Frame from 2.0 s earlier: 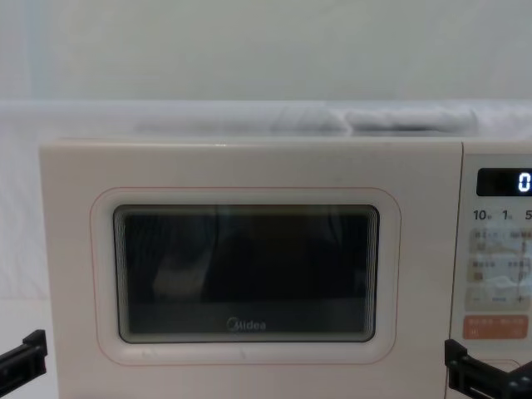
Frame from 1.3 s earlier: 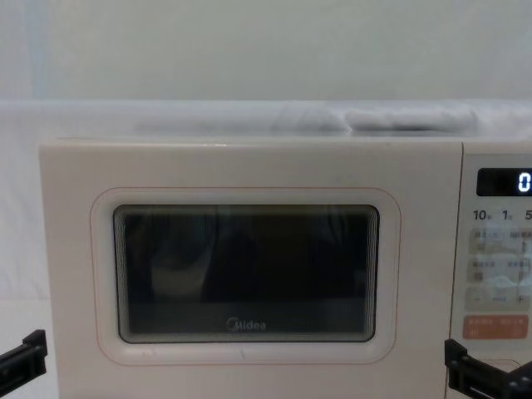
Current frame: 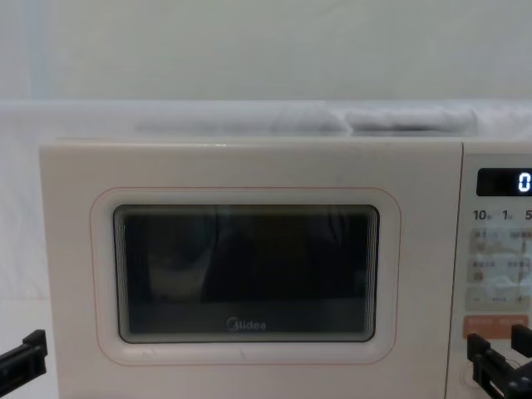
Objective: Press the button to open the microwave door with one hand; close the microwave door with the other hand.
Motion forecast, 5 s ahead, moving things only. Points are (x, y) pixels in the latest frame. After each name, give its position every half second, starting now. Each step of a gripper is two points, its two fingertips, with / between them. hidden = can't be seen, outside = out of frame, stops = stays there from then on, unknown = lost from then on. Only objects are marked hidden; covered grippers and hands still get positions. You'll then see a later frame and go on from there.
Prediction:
right gripper: (473, 345)/(517, 336) (483, 344)/(510, 338) (494, 342)/(503, 340) (498, 352)/(507, 350) (503, 362)/(511, 359) (499, 370)/(508, 368) (485, 377)/(493, 374) (486, 377)/(494, 374) (484, 373)/(493, 370) (479, 371)/(488, 368) (474, 369)/(482, 367)

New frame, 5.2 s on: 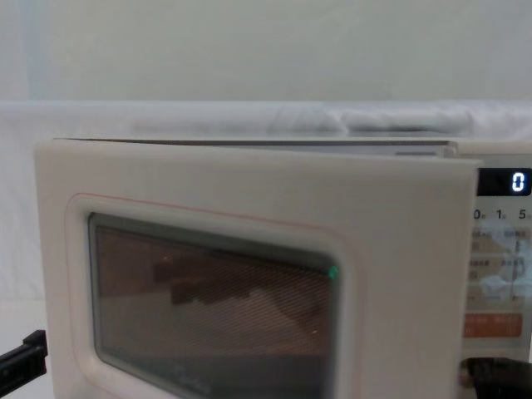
cream microwave door with window: (251, 280) (128, 280) (40, 279) stops
right gripper: (471, 369)/(480, 367) (478, 366)/(486, 364) (480, 369)/(488, 366) (477, 374)/(485, 372) (475, 381)/(484, 378) (485, 367)/(493, 365) outside outside outside outside outside

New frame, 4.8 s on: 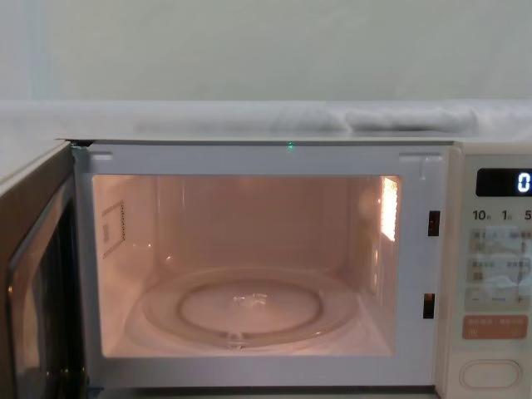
cream microwave door with window: (39, 282) (39, 282) (39, 282) (39, 282) (39, 282) (39, 282) (39, 282) (39, 282) (40, 282) (163, 283) (265, 278)
left gripper: outside outside outside outside outside outside outside outside outside (92, 194)/(86, 189) (210, 185)/(205, 180)

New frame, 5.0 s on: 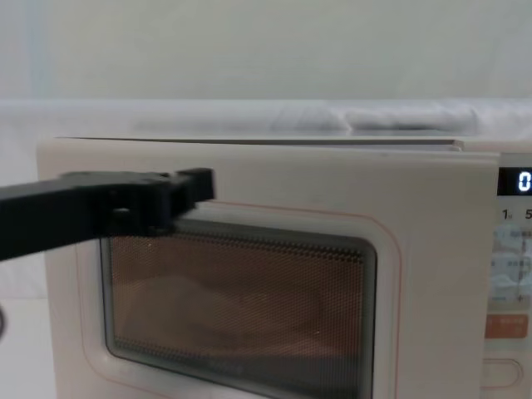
cream microwave door with window: (265, 278) (266, 276) (266, 276) (263, 275) (260, 274) (257, 272) (253, 271) stops
left gripper: (210, 185)/(205, 180) (298, 192)/(292, 187) (356, 190)/(349, 185) (374, 186)/(367, 182) (389, 183)/(382, 180) (387, 184)/(379, 180) (360, 175)/(352, 172) (340, 167)/(332, 164) (367, 169)/(359, 165) (380, 178)/(372, 175) (351, 184)/(343, 180)

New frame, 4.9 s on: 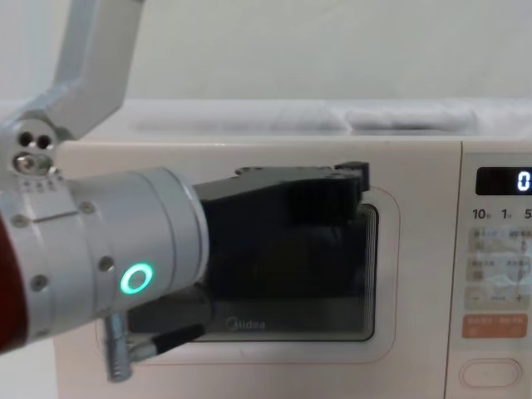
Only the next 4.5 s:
left gripper: (366, 177)/(358, 173) (292, 213)/(283, 208) (141, 268)/(132, 263) outside outside (0, 327)/(0, 323) (13, 326)/(9, 322) (32, 325)/(26, 321) (38, 325)/(32, 321) (38, 325)/(32, 321)

